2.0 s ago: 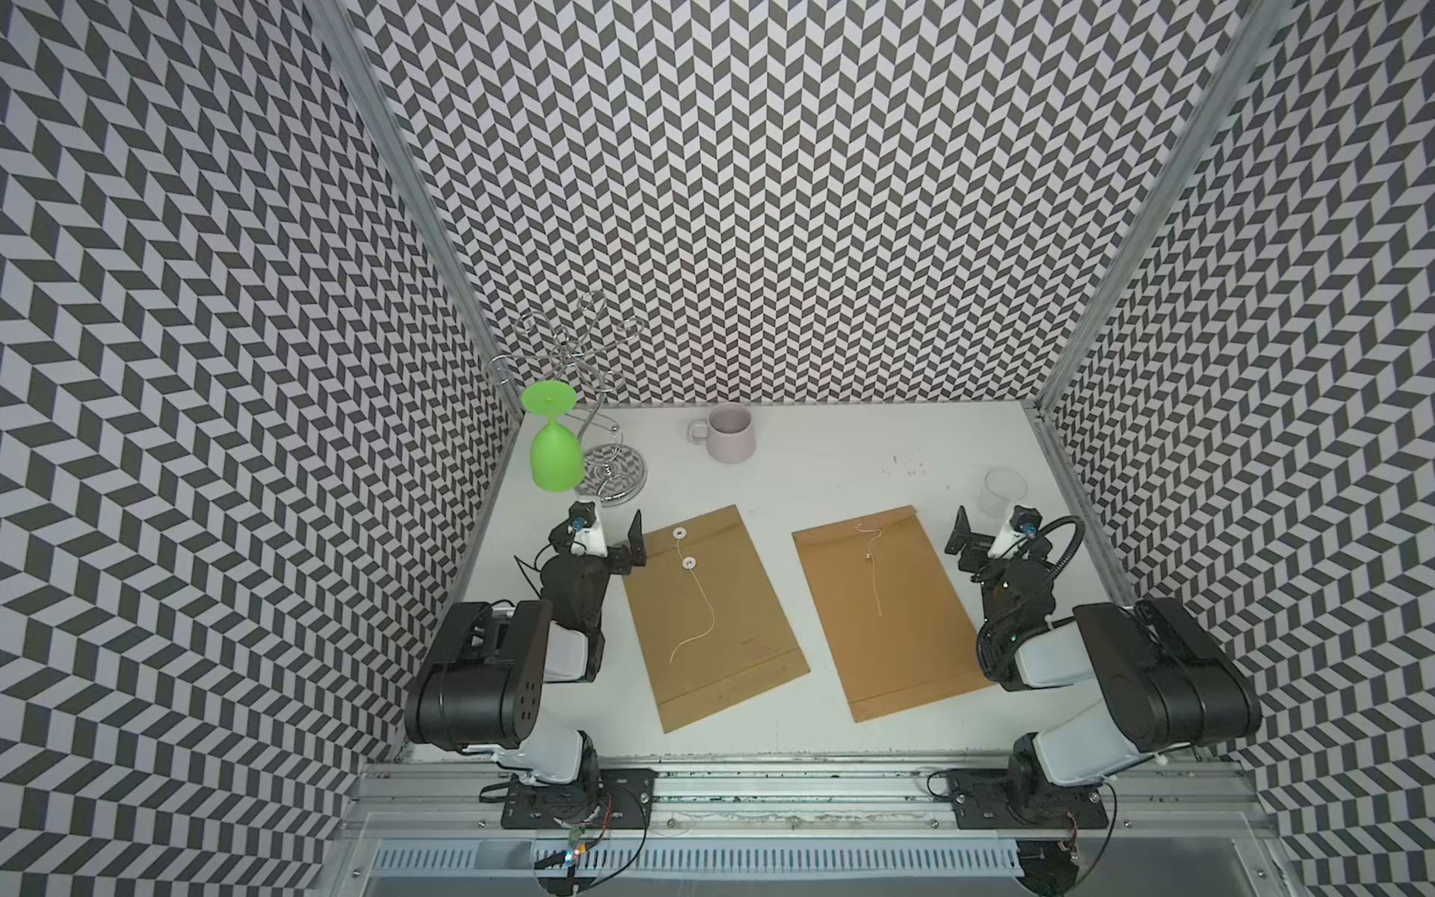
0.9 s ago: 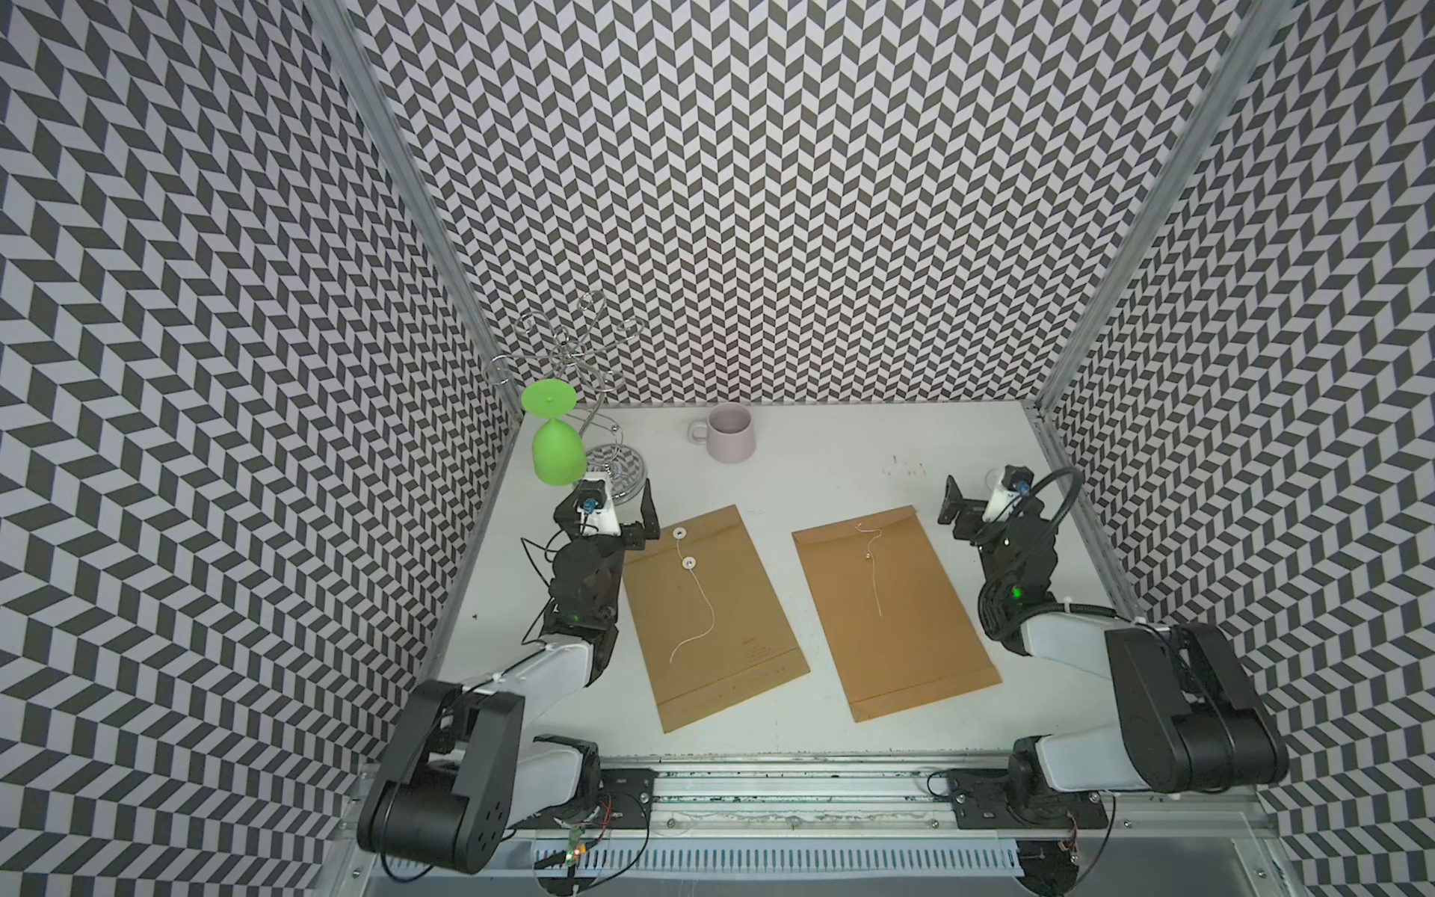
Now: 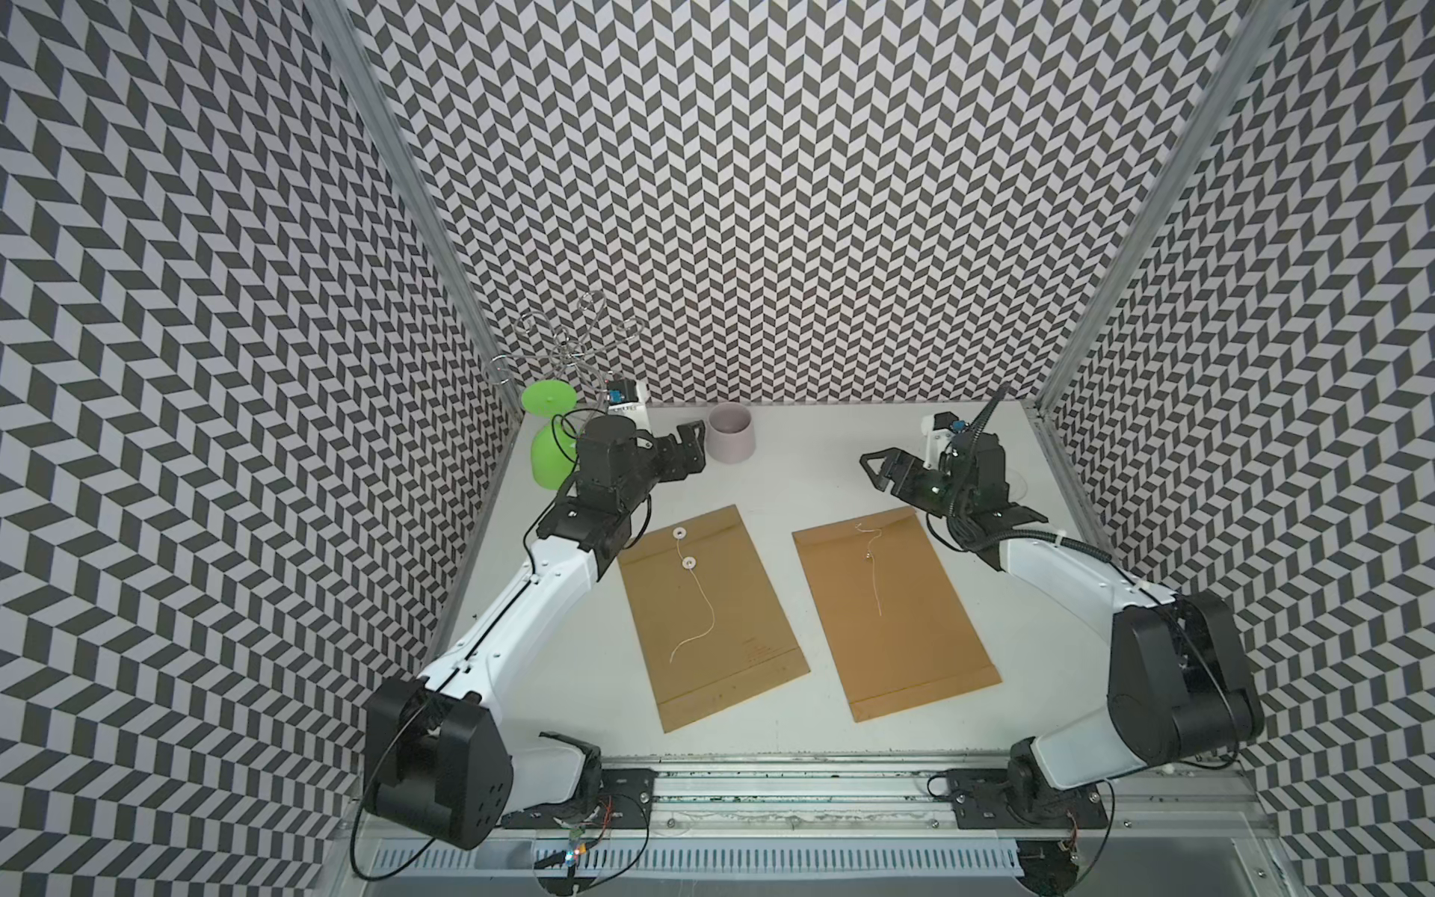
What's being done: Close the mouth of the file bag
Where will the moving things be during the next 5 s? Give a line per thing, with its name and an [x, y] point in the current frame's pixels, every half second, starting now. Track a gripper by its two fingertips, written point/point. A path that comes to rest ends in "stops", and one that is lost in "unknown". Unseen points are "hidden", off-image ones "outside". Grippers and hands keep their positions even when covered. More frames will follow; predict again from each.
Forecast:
orange-brown file bag with string: [890, 610] [890, 610] [890, 610] [890, 610] [888, 599] [888, 598] [888, 594] [895, 612] [895, 612] [872, 584] [786, 439]
robot's left gripper: [650, 434]/[699, 426] [728, 493]/[772, 496] [750, 501]/[793, 506] [742, 501]/[786, 497] [741, 508]/[774, 492] [773, 504]/[802, 498] [785, 511]/[809, 509] [784, 527]/[811, 523] [799, 545]/[813, 540] [796, 537]/[797, 537] [741, 408]/[742, 409]
robot's right gripper: [861, 459]/[889, 474] [884, 507]/[906, 527] [893, 508]/[903, 526] [890, 508]/[891, 511] [889, 483]/[890, 484] [887, 478]/[887, 479] [888, 475]/[888, 477] [887, 491]/[887, 492] [886, 492]/[887, 493] [885, 488]/[887, 497] [897, 418]/[919, 426]

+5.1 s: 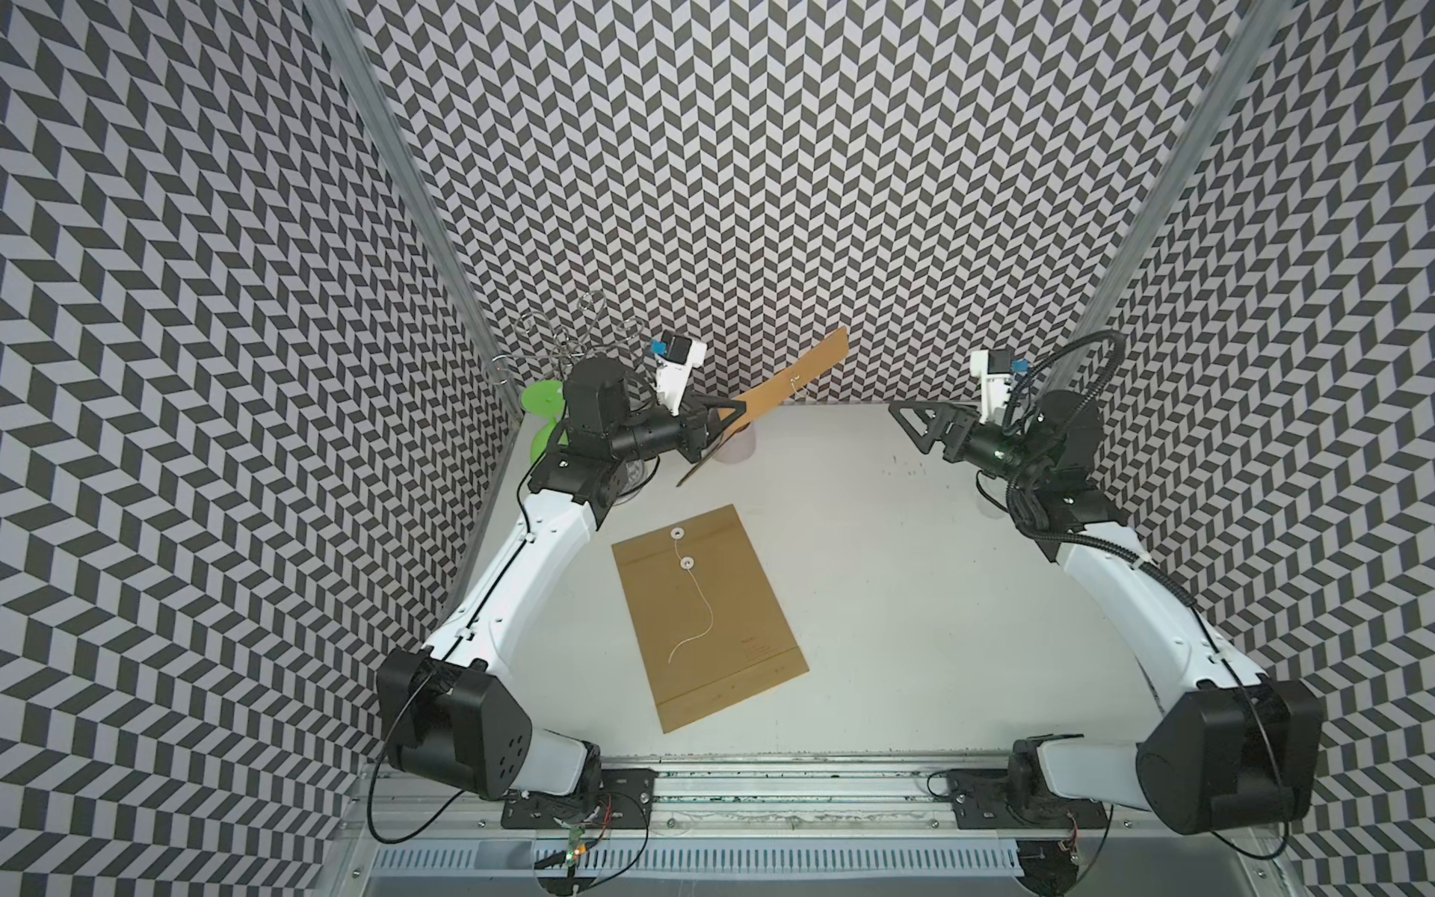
orange-brown file bag with string: [765, 401] [825, 489] [809, 458] [819, 471] [822, 454] [833, 428] [838, 426] [833, 430] [795, 392] [759, 350] [781, 355]
robot's left gripper: [742, 405]/[743, 406] [763, 419]/[764, 420] [756, 406]/[757, 407] [749, 398]/[751, 401] [715, 398]/[728, 417] [724, 430]/[738, 453] [744, 426]/[757, 455] [775, 464]/[776, 472] [746, 429]/[747, 430] [727, 397]/[728, 398] [751, 409]/[752, 410]
robot's right gripper: [890, 406]/[913, 407] [867, 389]/[887, 369] [865, 427]/[864, 411] [866, 410]/[866, 409] [879, 376]/[879, 375] [898, 348]/[897, 347] [911, 348]/[910, 348] [903, 348]/[902, 348] [900, 346]/[885, 349] [844, 400]/[857, 399] [818, 430]/[833, 425]

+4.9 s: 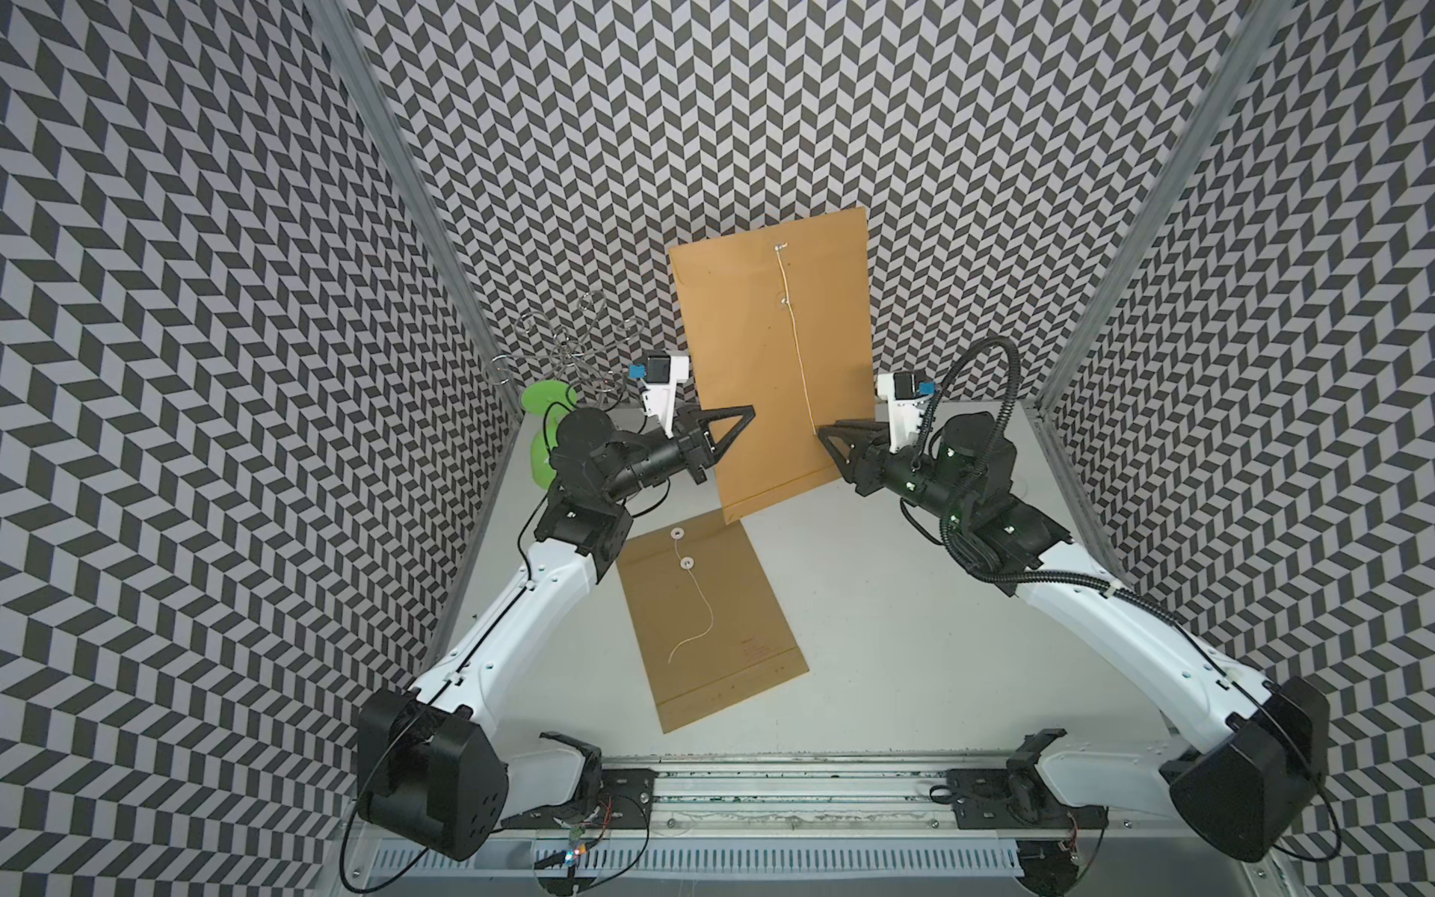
robot's left gripper: [749, 408]/[750, 409] [761, 413]/[762, 414] [772, 416]/[773, 417] [772, 416]/[773, 417] [772, 416]/[773, 417] [781, 423]/[782, 424] [784, 418]/[785, 420] [764, 405]/[766, 406] [762, 406]/[763, 407] stops
robot's right gripper: [819, 432]/[834, 427] [804, 437]/[818, 431] [803, 432]/[814, 428] [808, 429]/[814, 427] [811, 426]/[819, 424] [804, 424]/[816, 421] [807, 420]/[811, 419] [821, 436]/[823, 435] [815, 455]/[817, 453] [801, 475]/[817, 457] [816, 456]/[837, 440]

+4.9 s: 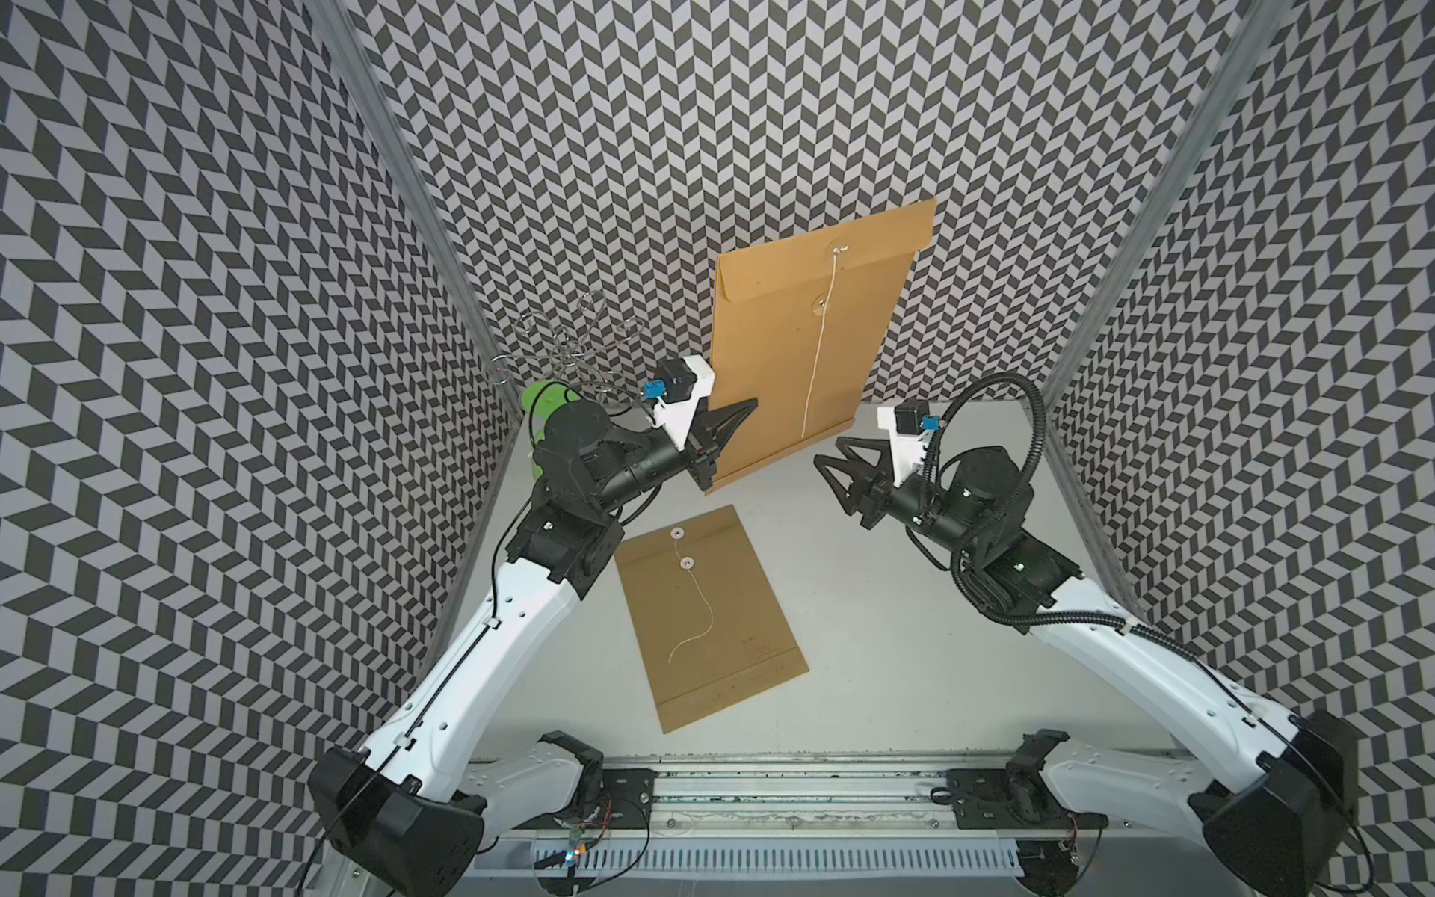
orange-brown file bag with string: [805, 345] [816, 343] [825, 345] [823, 345] [820, 344] [818, 343] [818, 341] [818, 339] [816, 349] [812, 374] [816, 383]
robot's left gripper: [752, 398]/[754, 400] [759, 401]/[761, 403] [764, 405]/[766, 407] [763, 402]/[765, 405] [762, 402]/[764, 405] [761, 401]/[763, 403] [761, 399]/[762, 401] [761, 399]/[763, 402] [767, 403]/[768, 405] [770, 425]/[772, 426] [772, 431]/[774, 433]
robot's right gripper: [814, 459]/[834, 444] [818, 438]/[839, 422] [814, 430]/[833, 414] [805, 442]/[824, 422] [803, 446]/[818, 427] [807, 440]/[818, 427] [810, 434]/[819, 424] [817, 428]/[822, 423] [829, 417]/[830, 416] [781, 437]/[782, 436] [741, 474]/[742, 472]

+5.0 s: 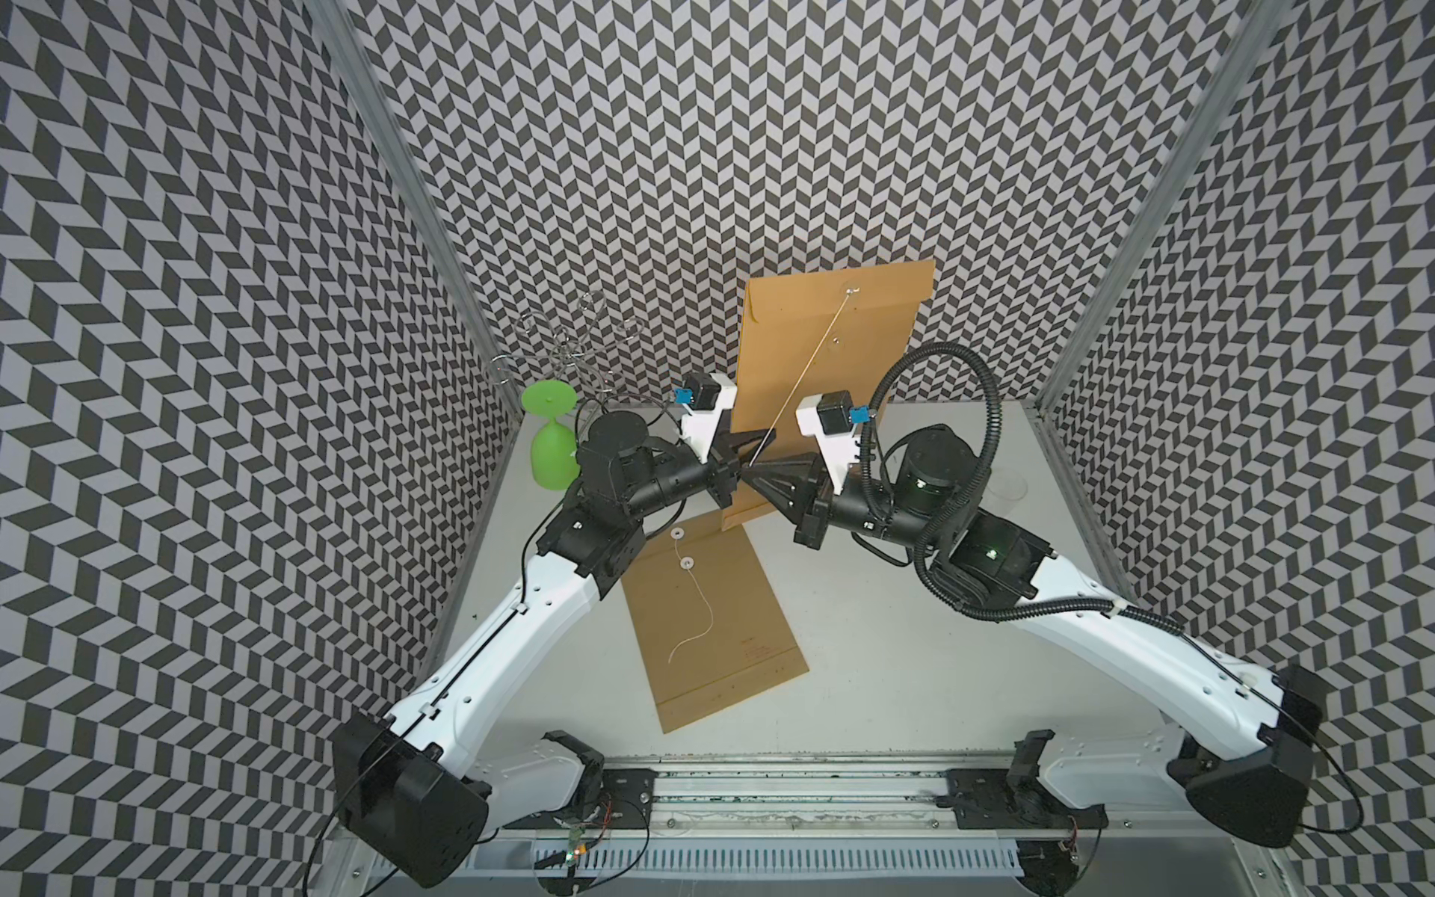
orange-brown file bag with string: [816, 383] [823, 383] [814, 377] [809, 377] [821, 385] [818, 397] [796, 413] [785, 411] [764, 392] [771, 382] [791, 378]
robot's left gripper: [772, 431]/[774, 433] [768, 436]/[769, 438] [769, 441]/[770, 443] [758, 423]/[759, 425] [751, 406]/[753, 408] [766, 439]/[767, 442] [732, 402]/[743, 425] [743, 409]/[743, 411] [711, 376]/[713, 377] [726, 376]/[727, 377] [768, 379]/[768, 380]
robot's right gripper: [741, 474]/[742, 472] [765, 463]/[766, 462] [805, 438]/[807, 438] [815, 480]/[829, 463] [874, 417]/[915, 396] [883, 401]/[891, 388] [860, 416]/[860, 415] [851, 421]/[852, 416] [836, 418]/[853, 409] [794, 447]/[811, 435] [790, 443]/[811, 433]

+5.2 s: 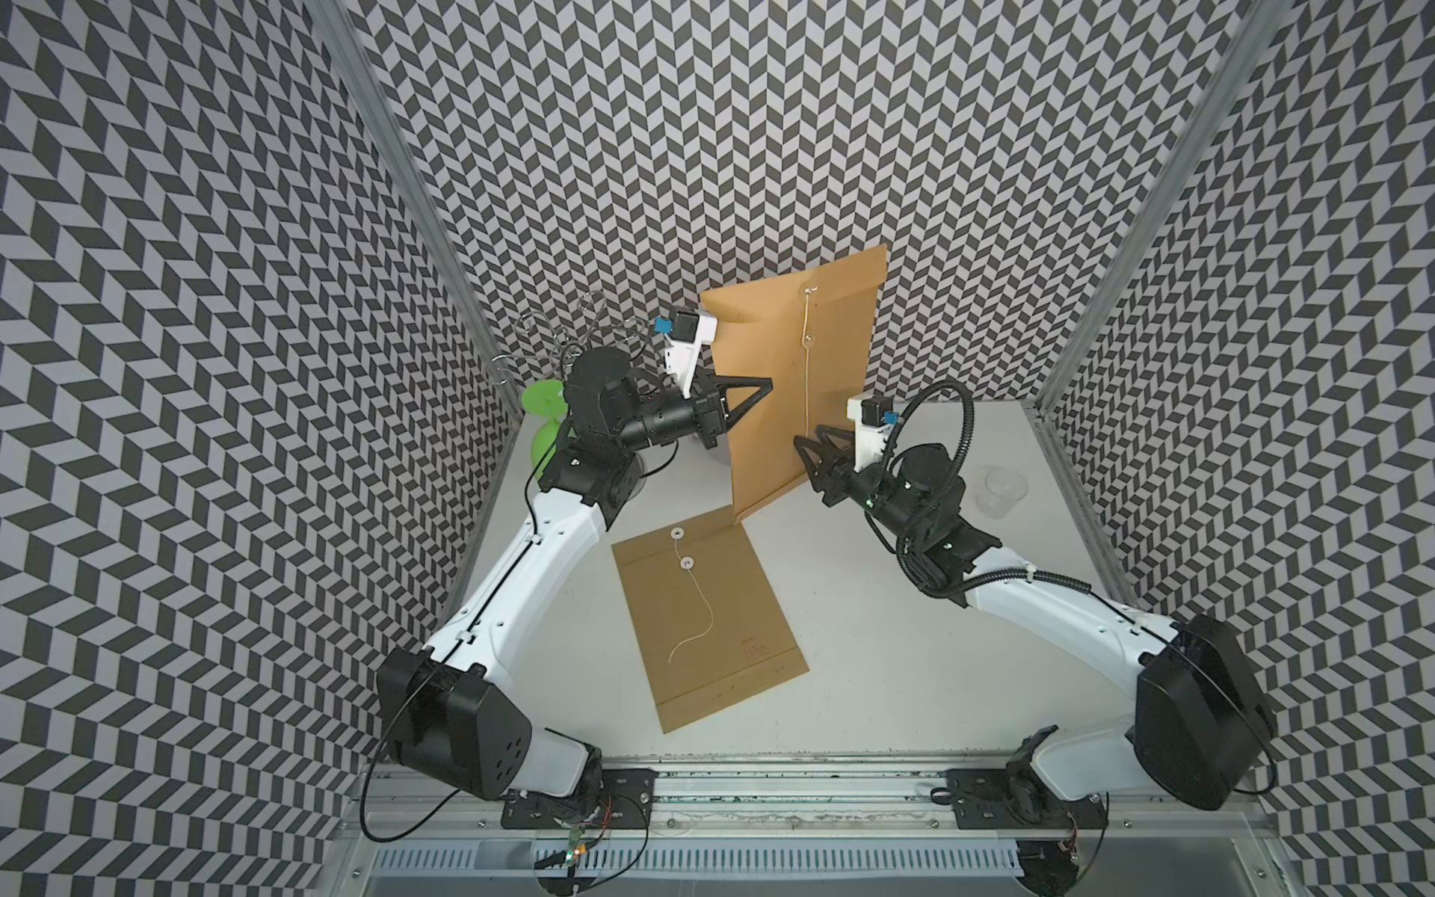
robot's right gripper: [796, 438]/[816, 430] [792, 428]/[806, 421] [808, 422]/[810, 421] [809, 427]/[811, 426] [806, 431]/[813, 427] [796, 432]/[808, 426] [795, 428]/[803, 424] [793, 426]/[801, 421] [798, 422]/[799, 421] [788, 442]/[789, 441] [738, 479]/[739, 478]

